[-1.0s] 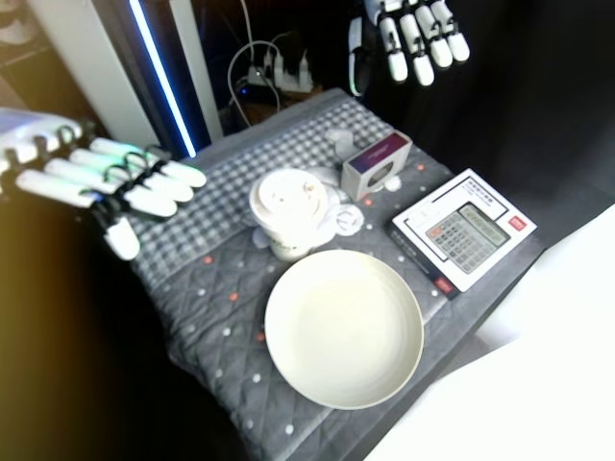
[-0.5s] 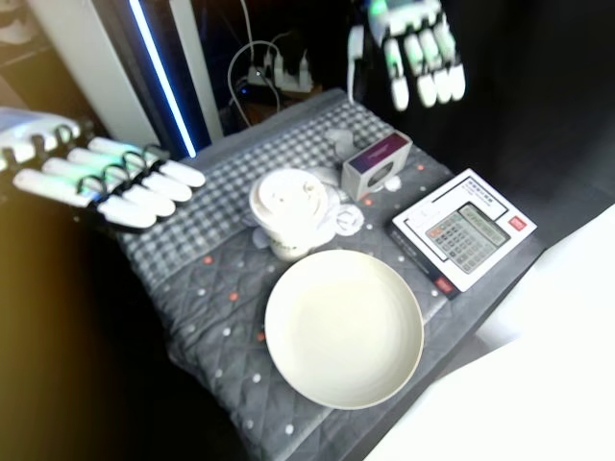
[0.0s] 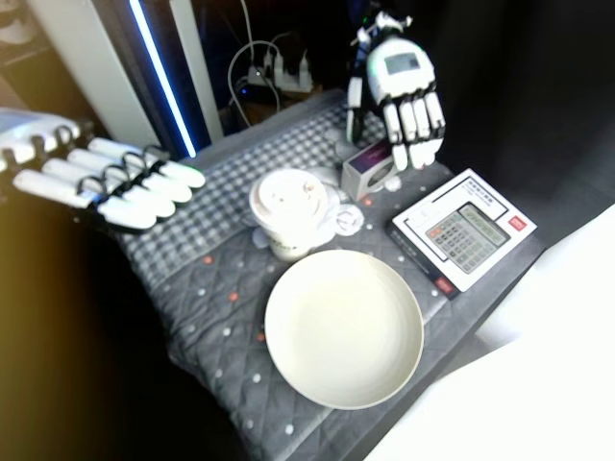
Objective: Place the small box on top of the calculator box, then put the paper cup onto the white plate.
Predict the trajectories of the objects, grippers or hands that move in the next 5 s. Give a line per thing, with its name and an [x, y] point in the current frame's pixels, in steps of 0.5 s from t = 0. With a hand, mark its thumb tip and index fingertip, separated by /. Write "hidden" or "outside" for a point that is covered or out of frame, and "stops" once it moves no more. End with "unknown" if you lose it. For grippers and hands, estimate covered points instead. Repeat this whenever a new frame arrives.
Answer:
small white and purple box: [377, 165] [366, 151] [423, 154] [446, 182] [445, 200] stops
left robot hand: [86, 196]/[202, 181] [88, 197]/[204, 181] [97, 199]/[207, 186] [103, 203]/[209, 193] [107, 206]/[211, 197] [131, 203]/[229, 185] [169, 197]/[258, 165] [208, 191]/[287, 145] [226, 188]/[304, 132] [250, 183]/[329, 137] [266, 192]/[343, 166]
right robot hand: [351, 140]/[402, 168] [363, 127]/[390, 146] [411, 130]/[452, 145] [432, 160]/[479, 174] [421, 182]/[495, 208] [403, 172]/[490, 200] [388, 151]/[463, 171] [372, 130]/[436, 142] [370, 120]/[431, 128] [376, 119]/[436, 128] [375, 120]/[437, 129]

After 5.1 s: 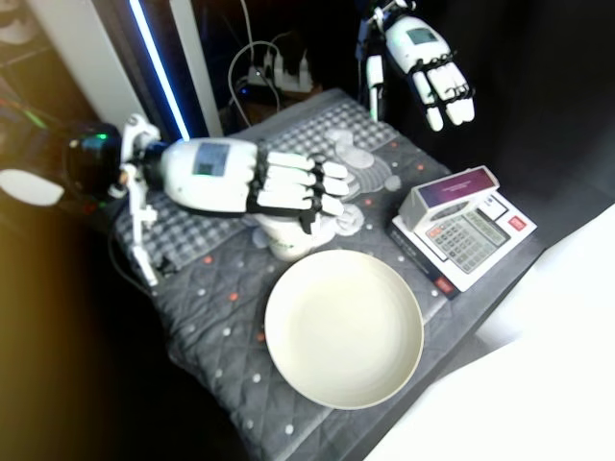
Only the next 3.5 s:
white paper cup with lid: [289, 212] [295, 223] [301, 233] [325, 264] [332, 283] stops
left robot hand: [269, 194]/[345, 173] [271, 202]/[355, 181] [273, 210]/[366, 189] [305, 244]/[399, 248] [312, 265]/[409, 285] [312, 255]/[423, 281] [307, 243]/[415, 260] [286, 205]/[394, 189]

